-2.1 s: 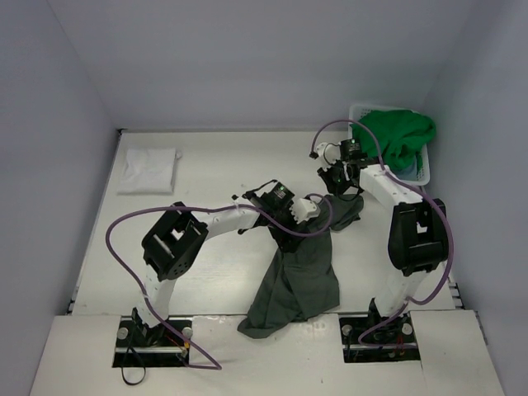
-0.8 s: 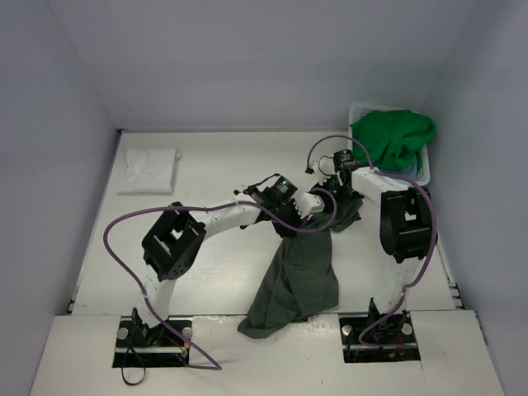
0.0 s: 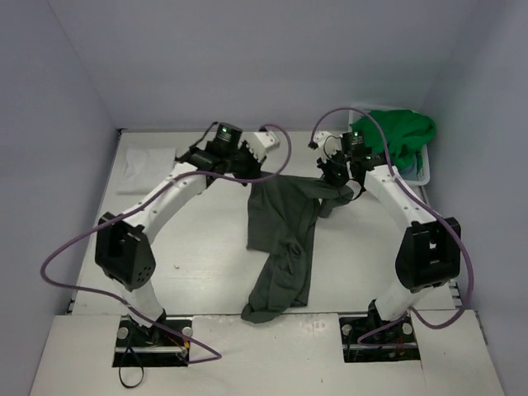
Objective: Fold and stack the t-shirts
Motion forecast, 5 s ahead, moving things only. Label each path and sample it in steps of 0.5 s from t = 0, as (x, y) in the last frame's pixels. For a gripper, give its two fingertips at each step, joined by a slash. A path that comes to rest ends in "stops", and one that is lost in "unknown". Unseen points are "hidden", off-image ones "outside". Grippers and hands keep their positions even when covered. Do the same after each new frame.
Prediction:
dark gray t-shirt: (285, 234) (285, 199) (334, 228) (340, 226) (332, 214) (326, 202) (327, 195) (328, 190) (330, 188) (332, 189) (324, 185)
robot's left gripper: (259, 176)/(260, 178) (237, 150)/(239, 152) (164, 135)/(167, 138) (198, 171)/(212, 185) (220, 170)/(234, 185) (263, 175)/(274, 192) (289, 178)/(299, 197) (312, 191)/(320, 209) (325, 191)/(330, 203) (334, 206)/(334, 209) (318, 197)/(319, 199)
robot's right gripper: (328, 181)/(330, 180) (333, 160)/(334, 159) (372, 171)/(374, 169) (354, 179)/(356, 177) (360, 143)/(362, 142) (356, 135)/(358, 133) (352, 125)/(354, 124) (355, 117)/(357, 116) (357, 117)/(359, 115) (359, 117)/(361, 116) (360, 123)/(362, 122)

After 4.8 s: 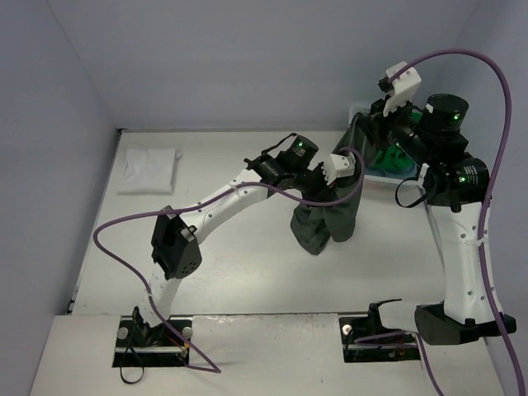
dark gray t-shirt: (332, 190) (314, 180) (286, 177) (265, 192) (260, 208) (260, 215) (262, 204) (268, 168) (285, 136) (364, 222) (337, 225)
robot's left gripper: (332, 205)/(332, 208) (272, 160)/(274, 162) (232, 134)/(233, 136) (207, 141)/(209, 144) (224, 142)/(226, 144) (228, 150)/(230, 152) (219, 131)/(221, 134) (220, 100)/(222, 102) (150, 80)/(154, 83) (147, 129)/(150, 132) (185, 149)/(187, 151)
robot's right gripper: (359, 120)/(361, 119) (362, 129)/(364, 128) (347, 153)/(348, 151) (336, 180)/(337, 178) (311, 174)/(319, 168) (311, 186)/(313, 185) (321, 146)/(323, 145) (314, 100)/(316, 99) (387, 95)/(389, 94) (365, 141)/(367, 140) (329, 147)/(330, 145)

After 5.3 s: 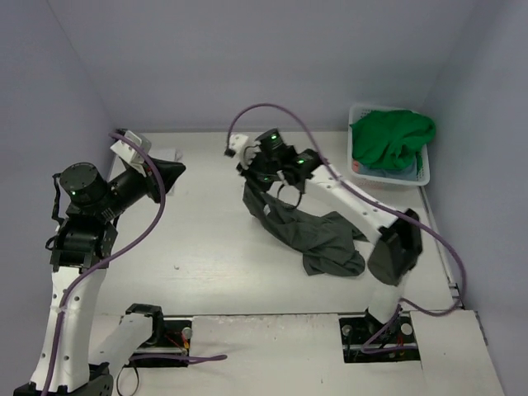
dark gray t-shirt: (310, 231) (308, 231) (307, 232) (307, 232) (307, 232) (307, 232) (307, 232) (307, 231) (298, 218) (272, 211) (257, 204)
robot's left gripper: (183, 163)/(185, 165) (184, 179)/(186, 181) (228, 204)/(233, 211) (290, 220)/(292, 235) (325, 230)/(326, 242) (330, 236)/(331, 249) (325, 244)/(326, 253) (322, 237)/(322, 239) (287, 172)/(287, 175) (244, 163)/(245, 166) (224, 151)/(225, 154)
robot's right gripper: (249, 183)/(250, 182) (253, 169)/(266, 154) (359, 164)/(385, 155) (385, 202)/(410, 200) (373, 209)/(396, 209) (372, 209)/(395, 208) (372, 209)/(395, 208) (372, 209)/(393, 208) (346, 213)/(365, 206) (292, 232)/(303, 215) (284, 255)/(290, 237)

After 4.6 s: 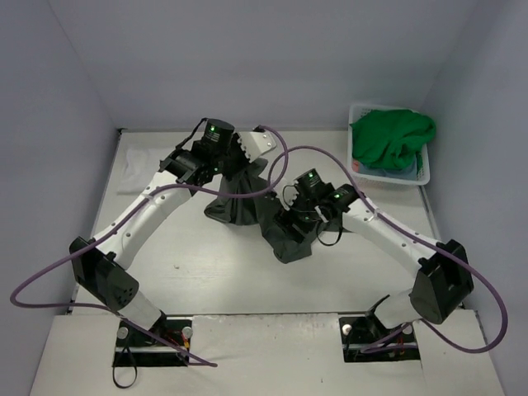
dark gray t-shirt: (268, 210) (257, 204) (257, 204) (257, 205) (257, 204) (255, 193) (243, 183) (236, 195) (238, 230) (244, 228) (251, 216)
robot's left gripper: (242, 161)/(243, 163) (223, 152)/(225, 154) (223, 156)/(225, 158) (218, 157)/(220, 159) (217, 158)/(219, 160) (196, 150)/(198, 152) (174, 145)/(177, 148) (132, 156)/(135, 159) (149, 165)/(152, 168) (192, 148)/(194, 149) (200, 145)/(201, 147)
robot's right gripper: (288, 237)/(298, 219) (284, 256)/(291, 238) (278, 257)/(284, 240) (267, 255)/(273, 240) (272, 251)/(272, 249) (307, 170)/(308, 169) (328, 158)/(330, 156) (370, 129)/(373, 128) (351, 167)/(353, 165) (325, 176)/(326, 175) (323, 168)/(327, 164)

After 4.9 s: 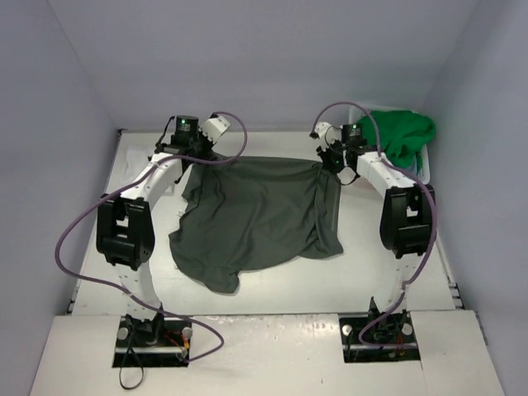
white laundry basket with clothes: (389, 145) (389, 145) (389, 145) (389, 145) (389, 145) (389, 145) (391, 145) (395, 146) stops
robot's left gripper: (199, 148)/(201, 150) (200, 145)/(202, 147) (201, 153)/(202, 154) (200, 157)/(202, 159) (199, 158)/(201, 159) (196, 159)/(198, 160) (194, 159)/(196, 161) (193, 160)/(194, 161) (177, 148)/(189, 156) (165, 137)/(187, 151) (164, 201)/(185, 222)
robot's right gripper: (325, 167)/(326, 165) (325, 166)/(332, 161) (298, 170)/(303, 165) (294, 173)/(295, 173) (295, 175)/(296, 173) (306, 173)/(307, 172) (331, 172)/(332, 171) (342, 173)/(343, 172) (347, 175)/(349, 174) (344, 182)/(346, 181) (334, 238)/(337, 228)

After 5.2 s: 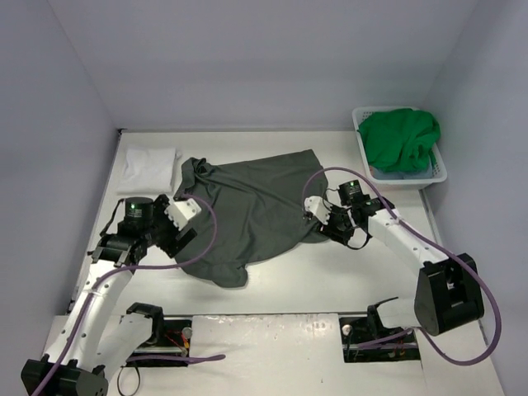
dark gray t-shirt: (249, 213) (249, 213) (249, 213) (249, 213) (249, 212) (251, 207) (254, 198) (257, 211) (282, 223) (335, 242) (341, 242)
robot's left gripper: (165, 217)/(184, 239) (171, 227)/(188, 249) (188, 235)/(201, 260) (215, 254)/(218, 280) (220, 255)/(223, 281) (220, 268)/(220, 270) (193, 227)/(194, 230) (184, 232)/(185, 235) (151, 197)/(153, 200) (168, 217)/(170, 220) (217, 225)/(218, 228)
robot's right gripper: (333, 239)/(336, 226) (330, 249)/(332, 237) (327, 236)/(327, 235) (326, 232)/(327, 231) (326, 232)/(327, 230) (330, 231)/(331, 229) (338, 212)/(339, 210) (349, 204)/(350, 203) (367, 184)/(369, 182) (369, 189)/(371, 187) (362, 181)/(364, 180)

